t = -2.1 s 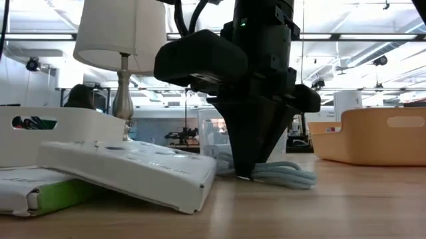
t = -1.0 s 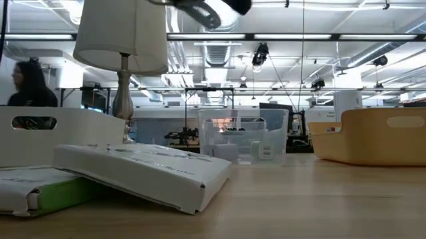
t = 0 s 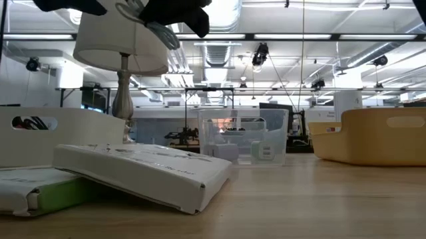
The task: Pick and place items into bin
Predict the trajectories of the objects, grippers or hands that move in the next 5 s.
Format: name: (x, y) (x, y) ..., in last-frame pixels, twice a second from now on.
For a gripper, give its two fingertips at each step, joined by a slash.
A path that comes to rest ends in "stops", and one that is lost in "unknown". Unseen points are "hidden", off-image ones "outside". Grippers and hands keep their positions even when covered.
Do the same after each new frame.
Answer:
coiled grey-blue cable: (148, 23) (148, 22) (147, 16) (148, 10) (147, 9) (142, 13) (106, 42) hidden hidden hidden hidden
robot's left gripper: (107, 9)/outside (133, 8)/outside (135, 22)/outside (143, 6)/outside (145, 3)/outside outside (117, 30)/(117, 29) (69, 72)/(69, 72) (66, 75)/(63, 83) outside (71, 34)/outside
robot's right gripper: (143, 23)/(143, 23) (143, 21)/(143, 21) (144, 17)/(144, 17) outside (143, 5)/(144, 6) (141, 2)/(143, 5) (187, 46)/(193, 51) (187, 43)/(194, 50) (186, 35)/(193, 46) (218, 14)/(216, 32) (208, 11)/(217, 45)

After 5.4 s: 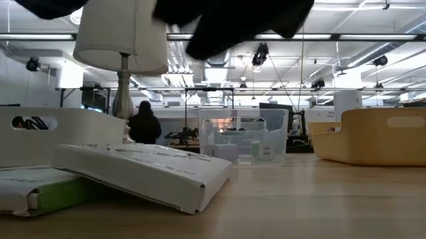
white card reader box: (144, 174) (144, 172) (144, 171) (168, 172) (182, 173) (182, 173) (173, 172) (149, 170) (137, 163) (176, 133) (194, 142)
white and green Acer box: (43, 188) (44, 186) (44, 184) (50, 181) (53, 180) (53, 180) (49, 180) (40, 180) (32, 180) stops
clear plastic bin: (243, 137) (243, 136) (243, 134) (243, 136) (243, 137) (243, 137) (242, 137) (241, 137) (239, 137) (234, 137) (236, 137)
robot's left gripper: (84, 11)/outside (70, 92)/(19, 82) (97, 131)/(65, 137) (119, 126)/(88, 125) (152, 102)/(143, 92) (153, 107)/(154, 86) (161, 134)/(164, 120) (148, 170)/(150, 164) (128, 173)/(126, 169) (154, 155)/(158, 152) (160, 146)/(164, 141)
robot's right gripper: (167, 39)/(189, 64) (107, 144)/(152, 127) (80, 180)/(133, 150) (144, 188)/(170, 161) (211, 45)/(231, 52) (254, 130)/(271, 142) (236, 131)/(256, 150) (200, 148)/(225, 170) (160, 109)/(185, 136) (156, 95)/(180, 122) (185, 122)/(209, 141)

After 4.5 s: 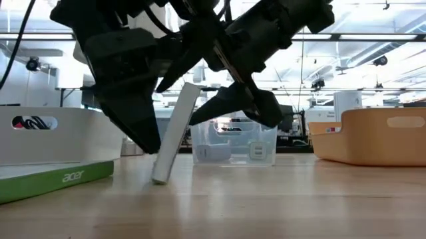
white card reader box: (176, 133) (194, 142) (194, 142) (277, 57) (340, 71) (391, 114) hidden hidden hidden hidden hidden
robot's left gripper: (154, 155)/(158, 152) (160, 146)/(164, 141) (165, 141)/(170, 136) (171, 61)/(176, 44) (169, 66)/(176, 51) (172, 61)/(179, 44) (152, 78)/(157, 64) (36, 111)/(28, 96) outside outside outside
robot's right gripper: (156, 95)/(180, 122) (185, 122)/(209, 141) (195, 129)/(201, 134) (260, 50)/(263, 53) (381, 59)/(384, 59) (377, 104)/(385, 106) (365, 89)/(386, 95) (323, 70)/(340, 85) (236, 90)/(266, 116) (59, 92)/(114, 135) outside/(53, 179)

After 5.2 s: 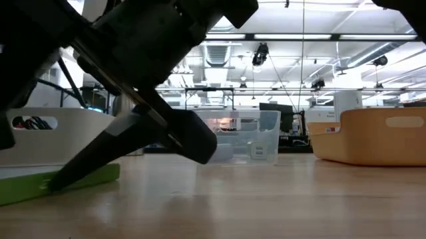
white and green Acer box: (36, 182) (47, 175) (58, 126) (59, 125) (57, 127) (57, 127) (57, 127) (55, 127) (59, 127) (126, 116) (234, 97)
robot's left gripper: outside (5, 157)/(24, 117) (68, 92)/(77, 45) (58, 119)/(68, 74) (43, 137)/(52, 96) (43, 138)/(51, 96) (43, 136)/(51, 94) (44, 133)/(52, 90) (43, 132)/(51, 89) (73, 19)/outside (75, 43)/outside
robot's right gripper: outside/(43, 185) (6, 173)/(72, 199) (14, 173)/(76, 196) (50, 162)/(102, 180) (86, 59)/(128, 91) (160, 66)/(169, 76) (145, 90)/(137, 86) (119, 117)/(112, 111) (105, 111)/(102, 109) (152, 82)/(151, 83) (265, 20)/(266, 21)

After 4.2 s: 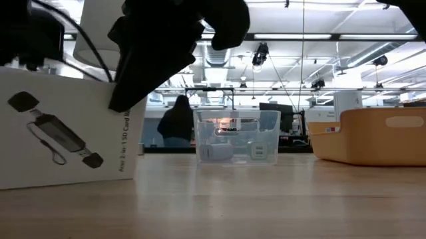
white and green Acer box: (61, 127) (169, 108) (277, 89) (342, 78) hidden hidden hidden hidden hidden hidden hidden
orange plastic bin: (375, 137) (375, 137) (375, 137) (377, 138) (382, 138) (387, 138) stops
robot's left gripper: (52, 114)/(56, 70) (76, 37)/outside (75, 43)/outside (75, 47)/(71, 0) (77, 48)/(73, 3) (78, 45)/outside outside outside outside outside (97, 27)/(78, 5)
robot's right gripper: (114, 112)/(112, 112) (201, 43)/(201, 44) (296, 36)/(298, 36) (389, 84)/(390, 83) (383, 103)/(387, 102) (361, 110)/(376, 107) outside outside outside outside/(334, 1) (348, 28)/(337, 46)

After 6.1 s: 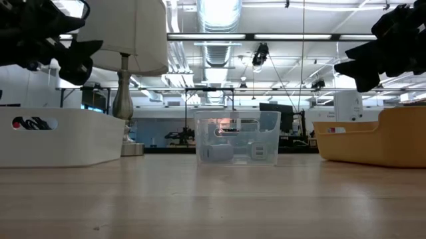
robot's left gripper: (101, 50)/(85, 33) (102, 55)/(86, 39) stops

